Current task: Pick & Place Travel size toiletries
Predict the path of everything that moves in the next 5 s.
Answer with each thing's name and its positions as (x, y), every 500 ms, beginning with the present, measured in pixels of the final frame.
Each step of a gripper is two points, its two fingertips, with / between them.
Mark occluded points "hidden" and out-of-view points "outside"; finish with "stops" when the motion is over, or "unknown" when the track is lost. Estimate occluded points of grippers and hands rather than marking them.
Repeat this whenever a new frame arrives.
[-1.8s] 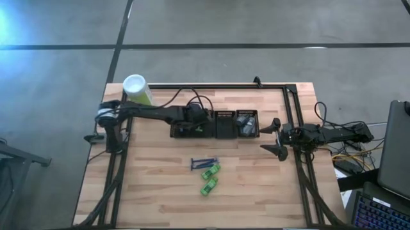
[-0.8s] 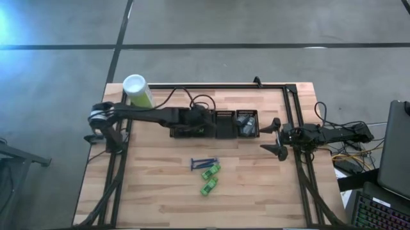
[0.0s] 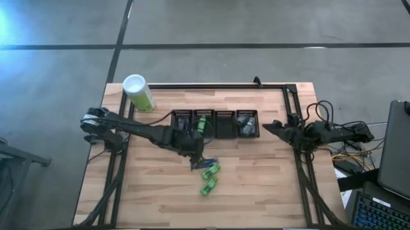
blue disposable razor: (202, 166) (202, 166) (202, 166) (202, 166) (202, 166) (202, 166) (204, 163) (207, 158) (212, 150) (220, 140) (228, 130)
robot's left gripper: (195, 146)/(201, 154) (194, 156)/(199, 164) (194, 157)/(197, 168) (198, 158)/(199, 168) (200, 163)/(200, 171) (199, 164)/(198, 172) (198, 166)/(198, 170) (202, 166)/(202, 167) (214, 152)/(214, 154) (227, 139)/(227, 140) (226, 139)/(226, 140)
robot's right gripper: (270, 129)/(262, 125) (266, 137)/(257, 137) (249, 156)/(249, 151) (250, 159)/(254, 151) (250, 159)/(255, 152) (250, 159)/(256, 152) (250, 158)/(255, 151) (249, 158)/(255, 151) (238, 148)/(241, 143) (230, 136)/(231, 132) (225, 132)/(226, 130)

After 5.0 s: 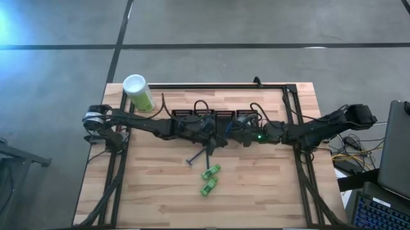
robot's left gripper: (226, 139)/(226, 140) (226, 138)/(227, 139) (227, 136)/(227, 137) (225, 133)/(227, 135) (218, 129)/(224, 136) (204, 118)/(211, 126) (199, 115)/(206, 123) (196, 117)/(203, 126) (197, 111)/(203, 120) (197, 117)/(203, 126) (195, 136)/(200, 145)
robot's right gripper: (225, 132)/(226, 130) (225, 129)/(226, 128) (225, 128)/(225, 128) (225, 129)/(225, 129) (227, 125)/(227, 125) (228, 119)/(228, 119) (222, 120)/(223, 120) (220, 119)/(224, 118) (232, 100)/(240, 99) (260, 83)/(268, 83) (248, 98)/(252, 95)

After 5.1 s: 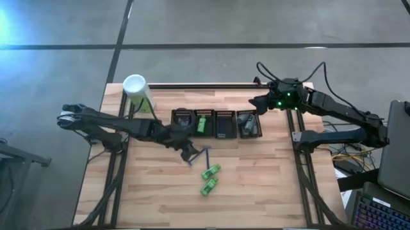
blue disposable razor: (197, 156) (197, 156) hidden hidden hidden hidden hidden hidden (222, 123) (224, 120) (227, 115)
robot's left gripper: (193, 141)/(198, 149) (192, 147)/(200, 154) (201, 149)/(208, 158) (196, 148)/(202, 158) (193, 149)/(197, 160) (195, 153)/(198, 160) (197, 155)/(197, 156) (201, 150)/(202, 151) (219, 126)/(220, 126) (224, 118)/(225, 119) (225, 115)/(225, 116)
robot's right gripper: (249, 100)/(253, 98) (249, 106)/(253, 103) (250, 103)/(255, 100) (248, 106)/(254, 102) (248, 109)/(254, 105) (247, 108)/(254, 102) (248, 106)/(254, 102) (248, 107)/(253, 104) (246, 107)/(252, 104) (236, 110)/(242, 109) (225, 110)/(228, 110)

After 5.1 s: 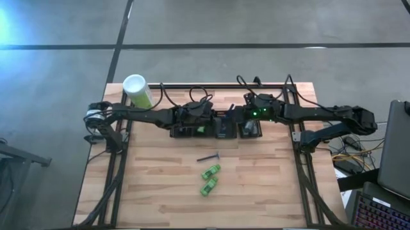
blue disposable razor: (227, 114) (227, 114) (226, 122) (226, 126) stops
robot's left gripper: (225, 115)/(225, 116) (224, 115)/(225, 115) (218, 118)/(222, 121) (209, 131)/(214, 137) stops
robot's right gripper: (224, 111)/(228, 112) (225, 111)/(226, 111) (224, 115)/(225, 115) (223, 122)/(224, 121) (224, 120)/(225, 120) (222, 120)/(227, 119) (217, 114)/(222, 113) (220, 110)/(224, 108) (230, 125)/(231, 125) (222, 114)/(222, 114) (238, 108)/(240, 107)

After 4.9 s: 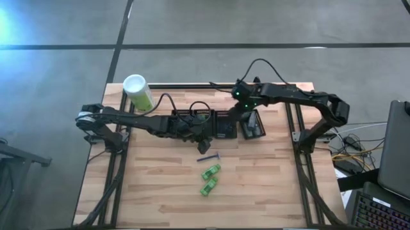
blue disposable razor: (209, 157) (209, 157) (209, 157) (209, 157) (209, 157) (209, 157) (210, 159) (216, 152) (223, 130) (223, 122) (223, 124)
robot's left gripper: (207, 130)/(211, 137) (207, 130)/(211, 137) (207, 130)/(211, 137) (207, 132)/(211, 140) (203, 148)/(203, 159) (206, 151)/(207, 162) (211, 158)/(211, 160) (218, 150)/(218, 151) (232, 133)/(232, 133) (221, 118)/(221, 118) (222, 122)/(223, 122)
robot's right gripper: (235, 109)/(235, 109) (236, 106)/(236, 106) (233, 110)/(233, 110) (233, 106)/(234, 105) (238, 112)/(243, 107) (247, 120)/(254, 114) (248, 118)/(254, 114) (249, 114)/(253, 111) (257, 102)/(261, 100) stops

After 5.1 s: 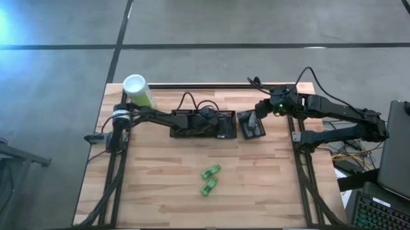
robot's left gripper: (223, 122)/(224, 122) (222, 121)/(227, 121) (224, 134)/(227, 139) (208, 158)/(210, 165) (205, 161)/(210, 172) (206, 156)/(211, 166) (205, 162)/(208, 173) (208, 159)/(211, 170) (207, 170)/(209, 182) (206, 169)/(211, 180) (208, 167)/(212, 177)
robot's right gripper: (260, 102)/(263, 100) (259, 102)/(264, 100) (256, 108)/(262, 105) (252, 119)/(259, 114) (251, 125)/(259, 117) (248, 121)/(258, 116) (247, 125)/(257, 122) (247, 130)/(256, 125) (249, 133)/(257, 123) stops

